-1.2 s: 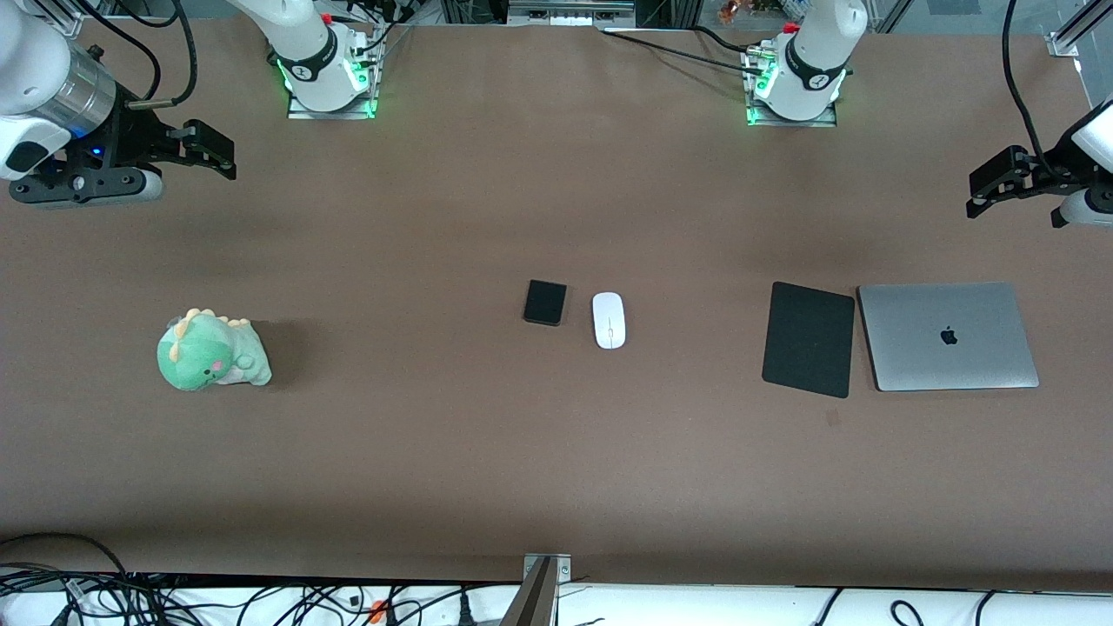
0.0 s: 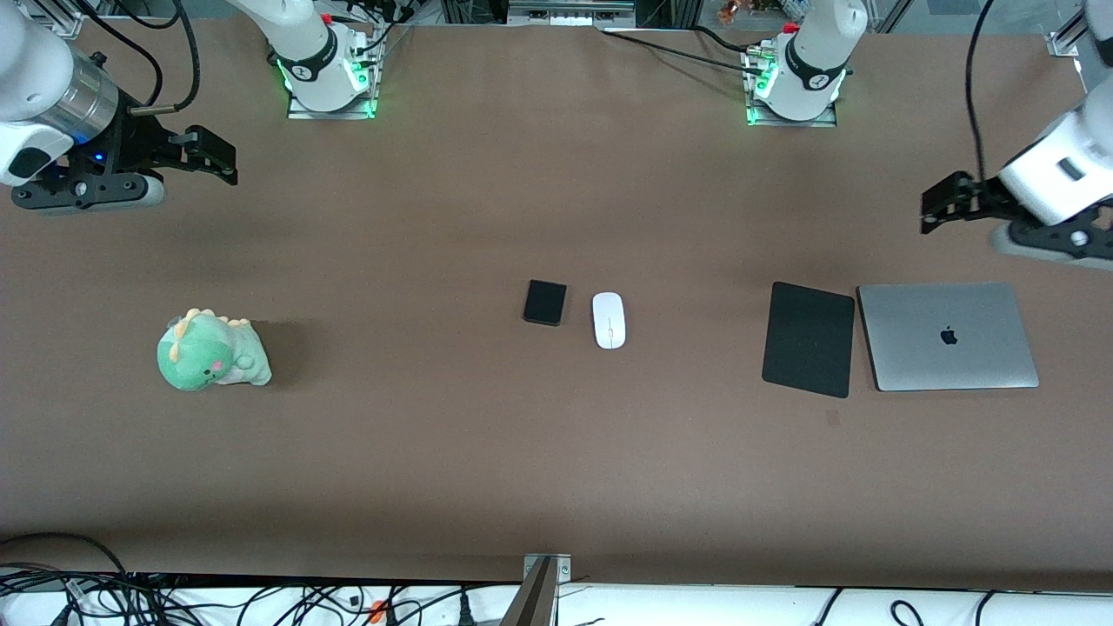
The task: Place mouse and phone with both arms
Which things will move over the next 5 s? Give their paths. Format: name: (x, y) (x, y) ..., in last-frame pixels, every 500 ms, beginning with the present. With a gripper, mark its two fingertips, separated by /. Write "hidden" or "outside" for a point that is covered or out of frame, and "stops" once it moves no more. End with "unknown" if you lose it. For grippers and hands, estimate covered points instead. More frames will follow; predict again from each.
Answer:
white computer mouse: (609, 320) (609, 320) (609, 320) (609, 320) (609, 320) hidden hidden hidden hidden (825, 353) (820, 352)
robot's left gripper: (924, 227)/(998, 239) (795, 286)/(856, 296) (642, 327)/(694, 326) (585, 329)/(630, 330) (586, 319)/(628, 319) (599, 330)/(628, 329) (671, 327)/(705, 324) (803, 331)/(841, 336) (849, 346)/(882, 356) (808, 345)/(837, 356) (798, 348)/(827, 359)
robot's right gripper: (165, 185)/(233, 179) (165, 186)/(233, 180) (164, 187)/(231, 181) (166, 189)/(233, 183) (168, 194)/(235, 189) (155, 194)/(222, 190) (159, 193)/(225, 188) (272, 228)/(331, 228) (418, 254)/(468, 262) (497, 263)/(541, 273) (522, 282)/(564, 293)

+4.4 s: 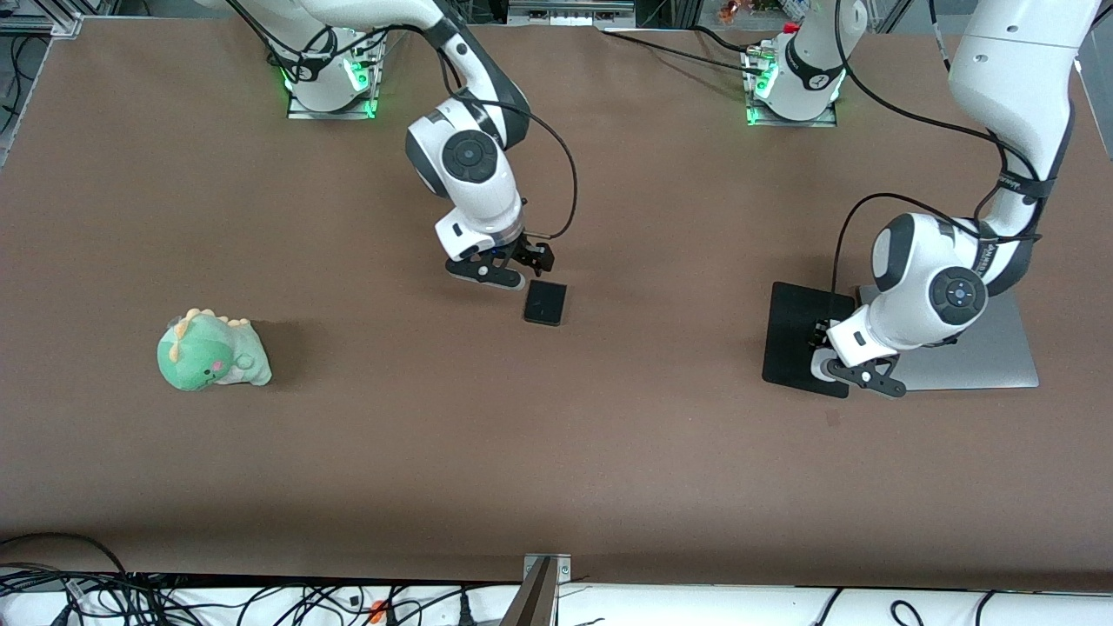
small black phone: (544, 303) (544, 303) (544, 303) (543, 303) (537, 307) (501, 320) (429, 337) (357, 355) (329, 360) stops
robot's left gripper: (814, 347)/(843, 358) (800, 348)/(828, 359) (808, 350)/(854, 367) (870, 330)/(927, 348) (926, 297)/(996, 313) (969, 247)/(1047, 250) (959, 222)/(1037, 224) (963, 221)/(1042, 225) (970, 222)/(1050, 226) stops
robot's right gripper: (491, 261)/(536, 271) (517, 279)/(560, 290) (522, 285)/(564, 295) (522, 286)/(563, 296) (525, 290)/(560, 298) (488, 305)/(526, 311) (395, 335)/(435, 336) (330, 344)/(369, 342) (307, 350)/(351, 349) (291, 306)/(344, 307) (224, 222)/(285, 221)

